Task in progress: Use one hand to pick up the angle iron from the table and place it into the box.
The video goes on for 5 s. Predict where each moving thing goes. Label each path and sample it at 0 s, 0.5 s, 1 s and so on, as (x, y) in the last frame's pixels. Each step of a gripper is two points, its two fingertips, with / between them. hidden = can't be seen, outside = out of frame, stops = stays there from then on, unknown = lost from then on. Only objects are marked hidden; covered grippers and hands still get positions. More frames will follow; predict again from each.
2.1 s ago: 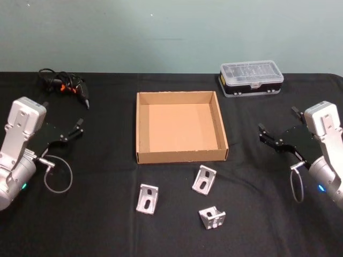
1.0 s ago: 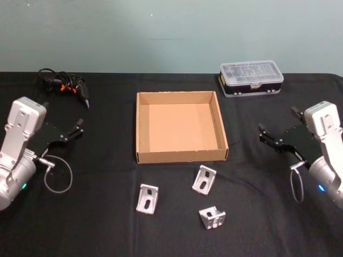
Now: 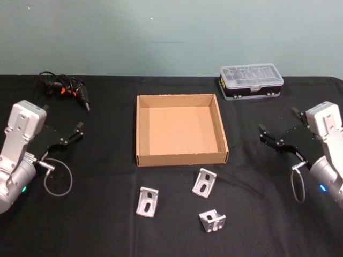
silver angle bracket: (204, 180) (204, 180) (204, 180) (204, 180) (204, 180) (204, 180) (204, 180) (204, 182) (204, 179) (207, 152) (210, 117)
robot's right gripper: (262, 125)/(293, 109) (257, 121)/(285, 100) (234, 148)/(254, 121) (206, 177)/(221, 150) (200, 186)/(215, 160) (199, 187)/(213, 162) (201, 184)/(213, 163) (204, 178)/(209, 168) (208, 174)/(209, 171) (213, 147)/(214, 144) (216, 104)/(218, 101)

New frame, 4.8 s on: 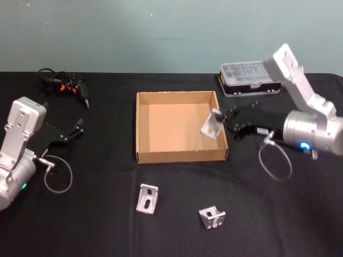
silver angle bracket: (212, 124) (206, 107) (200, 96) (196, 111) (196, 118) stops
robot's right gripper: (219, 117)/(221, 115) (210, 95)/(212, 93) (204, 89)/(205, 87) (198, 106)/(200, 104) (195, 108)/(201, 100) (197, 109)/(213, 92) (201, 133)/(218, 107) (210, 174)/(216, 140) (217, 223)/(212, 184) (220, 237)/(212, 198) (217, 239)/(210, 201)

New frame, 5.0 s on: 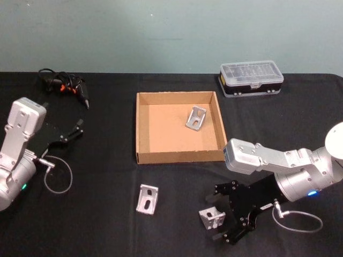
silver angle bracket: (212, 218) (212, 218) (212, 218) (211, 207) (214, 167) (212, 137) (206, 124) (202, 130) (198, 141) stops
robot's right gripper: (217, 239)/(210, 201) (213, 232)/(208, 204) (211, 223)/(210, 213) (211, 218)/(210, 214) (212, 169)/(213, 166) (215, 122)/(217, 119) (203, 119)/(205, 117) (198, 127)/(200, 125) (197, 130)/(202, 125) (198, 124)/(213, 109) (191, 127)/(212, 103)

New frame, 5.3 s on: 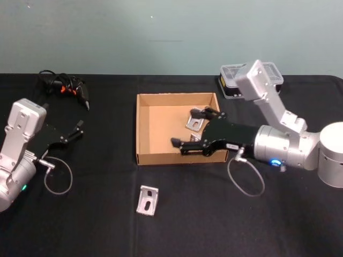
silver angle bracket: (147, 200) (147, 200) (147, 200) (147, 200) (147, 201) (147, 202) (152, 186) (159, 160) (168, 135) (178, 110) (168, 128)
robot's right gripper: (174, 142)/(192, 114) (149, 171)/(163, 139) (138, 200)/(150, 168) (138, 209)/(149, 176) (141, 207)/(151, 178) (145, 198)/(150, 184) (150, 191)/(151, 188) (158, 160)/(160, 157) (184, 115)/(186, 112) (182, 104)/(184, 102) (171, 121)/(173, 119)

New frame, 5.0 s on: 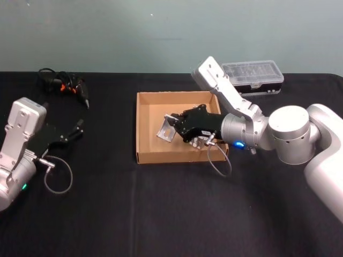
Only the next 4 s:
silver angle bracket: (168, 128) (166, 139) (168, 138) (167, 142) stops
robot's right gripper: (171, 121)/(173, 119) (169, 130)/(170, 128) (166, 134)/(173, 125) (167, 125)/(184, 105) (192, 114)/(216, 92) (225, 117)/(254, 99) (233, 119)/(263, 102) stops

